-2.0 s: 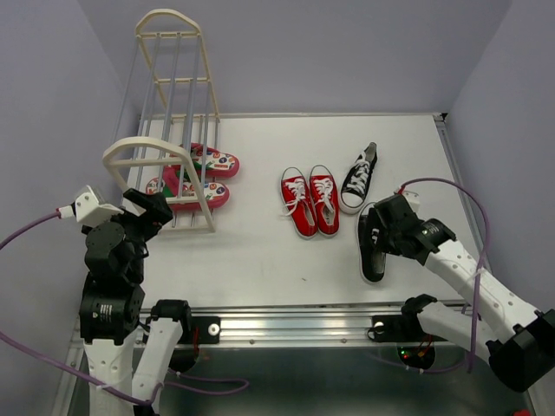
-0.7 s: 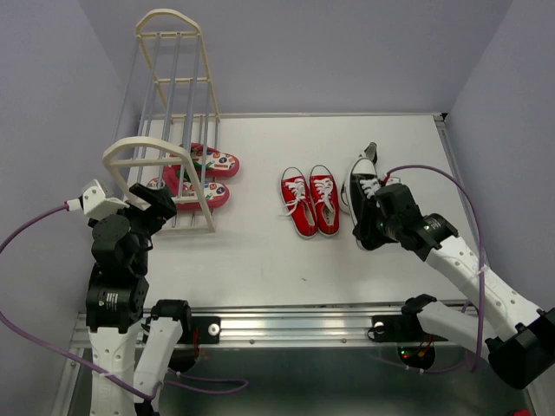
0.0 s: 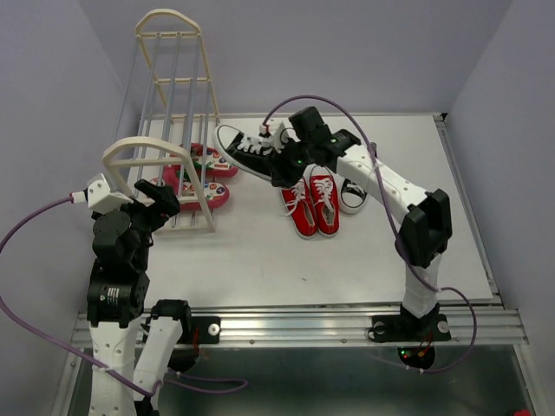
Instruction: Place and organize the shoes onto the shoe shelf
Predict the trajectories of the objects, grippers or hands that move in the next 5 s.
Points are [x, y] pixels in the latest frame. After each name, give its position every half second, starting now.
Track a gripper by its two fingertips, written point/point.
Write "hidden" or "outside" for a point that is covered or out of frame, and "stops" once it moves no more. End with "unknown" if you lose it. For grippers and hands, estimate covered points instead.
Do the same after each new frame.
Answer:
black sneaker with white laces: [253, 155] [209, 164] [188, 146] [177, 150] [173, 153] [171, 163] stops
black sneaker with white laces: [358, 179] [358, 179] [358, 179] [358, 179] [358, 179] [358, 179] [358, 179] [358, 179] [358, 179] [356, 178] [344, 163]
red sneaker with white laces: [324, 200] [324, 200] [324, 200] [324, 200] [324, 200] [324, 200] [324, 200] [324, 200] [324, 200] [324, 199] [312, 189]
robot's left gripper: [142, 202]/[170, 185] [145, 202]/[174, 186] [151, 201]/[179, 186] stops
robot's right gripper: [272, 184]/[281, 168] [231, 187]/[237, 169] [216, 176]/[224, 157] [202, 179]/[210, 159] [192, 182]/[203, 159] [184, 182]/[198, 156] [187, 164]/[205, 138] [267, 159]/[294, 145] [365, 188]/[394, 195] [344, 198]/[369, 208] [331, 179]/[342, 186]

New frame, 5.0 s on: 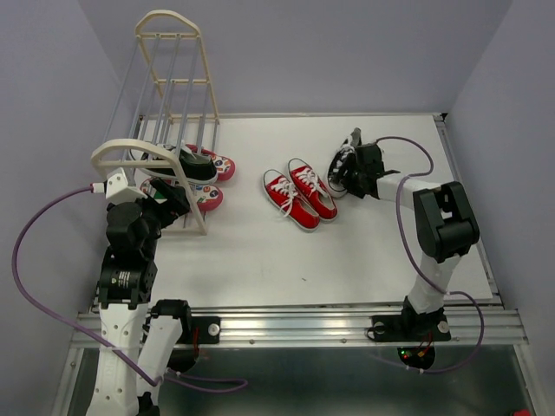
black sneaker with white laces: [344, 164] [341, 156] [378, 162] [381, 176] [378, 179] [378, 179] [378, 179] [378, 179] [372, 174] [330, 145] [341, 148]
robot's left gripper: [153, 202]/[181, 188] [150, 203]/[178, 188] [150, 203]/[178, 188] [153, 203]/[180, 188] [152, 203]/[179, 188] [152, 203]/[180, 188] [147, 203]/[175, 188] [144, 201]/[173, 185] [138, 198]/[168, 181] [133, 201]/[163, 184] [137, 204]/[166, 187]
robot's right gripper: [330, 180]/[344, 189] [342, 177]/[345, 179] [386, 185]/[389, 190] [348, 175]/[359, 198] [325, 169]/[347, 182] [370, 150]/[390, 126] [403, 188]/[409, 165] [399, 197]/[402, 176] [396, 188]/[399, 176] [336, 144]/[346, 130] [343, 138]/[358, 129]

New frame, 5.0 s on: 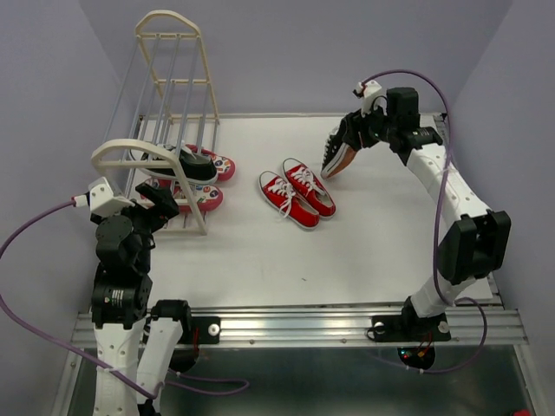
black sneaker with white laces: [341, 148] [347, 185] [351, 210] [350, 204] [345, 169] [291, 139] [234, 136] [193, 127] [176, 125] [170, 129] [174, 133]
robot's left gripper: [137, 204]/[166, 187] [149, 200]/[178, 185] stops
robot's right gripper: [343, 138]/[358, 129] [359, 176]/[376, 175] [347, 233]/[364, 234] [345, 237]/[355, 237] [356, 205]/[356, 204] [313, 150]/[314, 150] [254, 152]/[254, 151] [224, 139]/[224, 138] [197, 141]/[200, 136] [178, 131]/[192, 112] [182, 143]/[204, 116]

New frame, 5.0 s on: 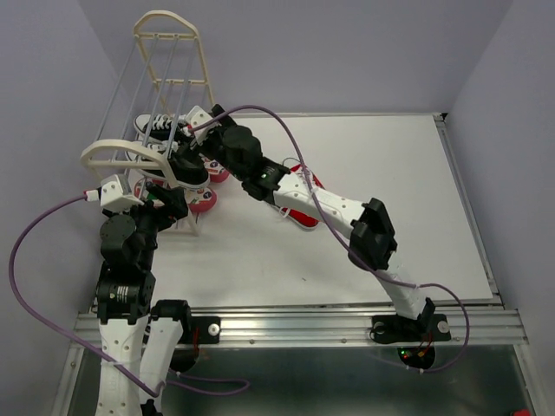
red sneaker with white laces: [309, 187] [309, 187] [309, 187] [309, 187] [307, 185] [313, 171] [327, 197] [329, 205] [329, 205] [326, 199] [324, 198]
robot's left gripper: [151, 200]/[179, 187] [152, 202]/[181, 189] [154, 190]/[183, 177] [157, 170]/[186, 158] [190, 159]/[220, 151] [189, 158]/[219, 147] [227, 164]/[257, 157] [231, 163]/[261, 156] [233, 163]/[263, 155] [257, 166]/[287, 162] [281, 169]/[311, 168]
robot's right gripper: [183, 142]/[205, 115] [291, 140]/[320, 128] [322, 205]/[347, 195] [321, 219]/[343, 206] [321, 213]/[329, 206] [324, 183]/[337, 175] [348, 205]/[349, 205] [330, 225]/[356, 217] [333, 233]/[352, 226] [336, 217]/[350, 212] [337, 217]/[352, 213]

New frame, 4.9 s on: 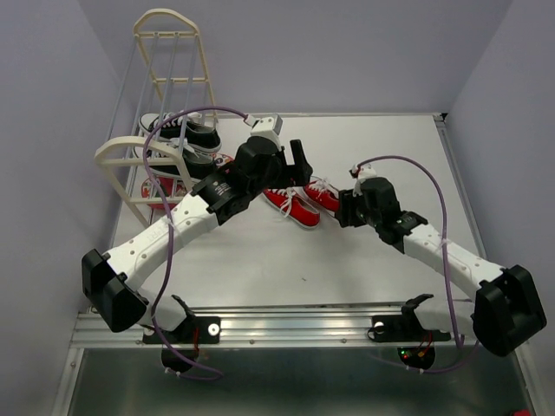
red sneaker with white laces: [323, 196] [328, 207] [329, 206] [327, 198] [312, 180] [308, 178] [308, 181] [309, 184] [314, 182] [312, 180] [277, 121]
robot's left gripper: [280, 169]/[310, 168] [280, 168]/[310, 167] [279, 167]/[309, 166] [285, 169]/[315, 168] [275, 160]/[306, 159] [286, 163]/[316, 157] [286, 170]/[313, 157] [295, 171]/[320, 156] [301, 170]/[317, 160] [309, 166]/[309, 166] [277, 116]/[278, 116]
robot's right gripper: [337, 212]/[353, 208] [329, 230]/[354, 223] [328, 222]/[342, 218] [338, 204]/[339, 203] [323, 181]/[324, 181] [308, 186]/[308, 186] [315, 181]/[316, 181] [313, 187]/[313, 187] [319, 183]/[319, 183] [296, 181]/[325, 170] [322, 168]/[352, 164]

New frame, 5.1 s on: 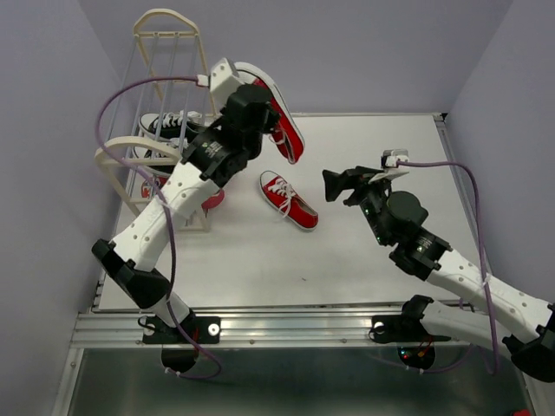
red sneaker with white laces: [271, 112] [162, 97] [136, 94] [146, 90] stops
robot's left gripper: [264, 104]/[264, 104] [144, 82]/[145, 81] [127, 90]/[128, 88] [131, 106]/[148, 77] [151, 96]/[175, 71] [228, 137]/[259, 126] [246, 146]/[275, 134] [276, 164]/[305, 154] [283, 190]/[310, 182] [287, 204]/[308, 197] [296, 200]/[296, 200]
robot's right gripper: [324, 169]/[355, 166] [319, 180]/[351, 178] [321, 179]/[354, 177] [321, 179]/[354, 177] [295, 206]/[322, 192] [299, 230]/[321, 213] [300, 219]/[305, 214] [307, 211]/[313, 207] [309, 214]/[314, 210] [309, 214]/[314, 211] [297, 224]/[319, 207]

